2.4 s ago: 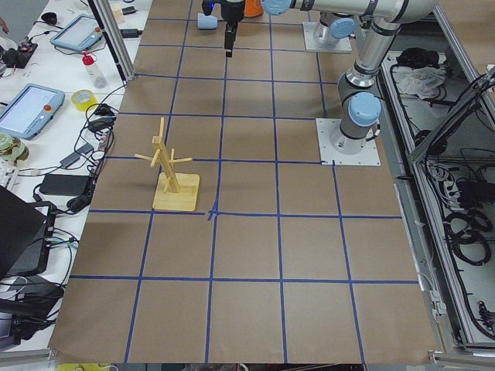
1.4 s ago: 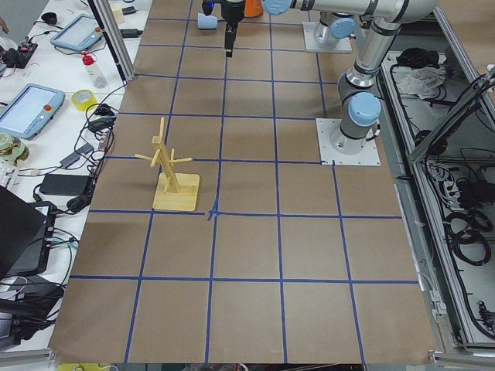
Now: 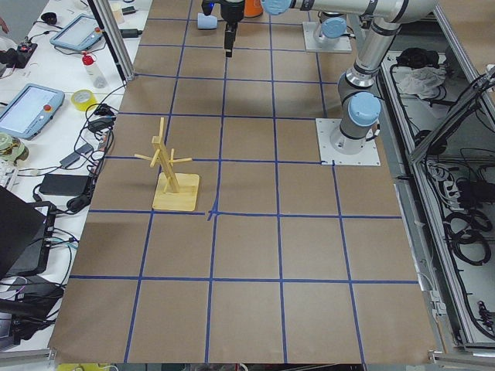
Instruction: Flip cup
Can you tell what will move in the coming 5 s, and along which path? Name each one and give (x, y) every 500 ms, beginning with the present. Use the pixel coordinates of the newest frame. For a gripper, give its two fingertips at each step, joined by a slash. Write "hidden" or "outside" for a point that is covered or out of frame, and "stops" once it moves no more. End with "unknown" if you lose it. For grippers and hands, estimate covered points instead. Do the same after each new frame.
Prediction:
light blue cup: (207, 22) (207, 22) (207, 22) (205, 27) (203, 34) (203, 45) (212, 65) (214, 74) (216, 82) stops
robot's right gripper: outside (204, 11)/(206, 2) (206, 26)/(208, 17) (206, 27)/(207, 19) (204, 27)/(201, 20) (212, 51)/(202, 43) (219, 68)/(204, 64) (223, 80)/(208, 78) (225, 81)/(208, 79) (227, 62)/(209, 58) (224, 18)/(205, 9)

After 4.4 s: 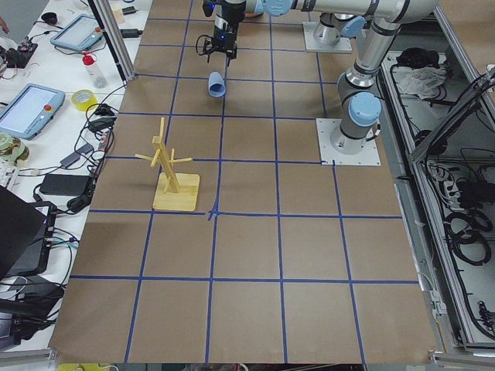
light blue cup: (217, 84) (217, 84) (217, 84) (217, 84) (217, 84) (217, 84) (217, 84) (217, 84) (214, 81) (209, 77) (201, 93)
robot's left gripper: (230, 58)/(233, 42) (230, 61)/(232, 44) (220, 70)/(222, 51) (213, 83)/(214, 63) (214, 86)/(214, 66) (213, 92)/(213, 73) (216, 88)/(215, 71) (217, 85)/(216, 70) (214, 73)/(214, 72) (207, 68)/(207, 67) (201, 86)/(201, 85)
robot's right gripper: (227, 67)/(209, 63) (224, 24)/(206, 15) outside outside outside stops

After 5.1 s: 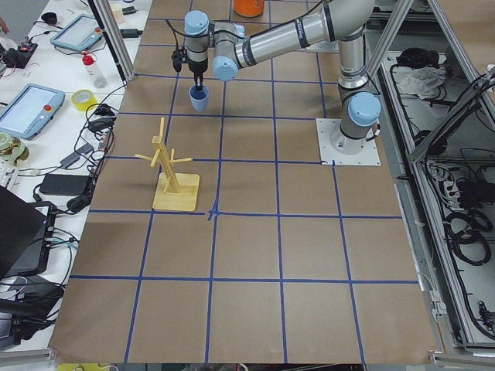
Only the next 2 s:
light blue cup: (199, 98) (191, 110) (186, 119) stops
robot's left gripper: (199, 91)/(199, 90) (189, 104)/(189, 103) (188, 111)/(188, 111) (189, 114)/(190, 110) (192, 97)/(197, 84)

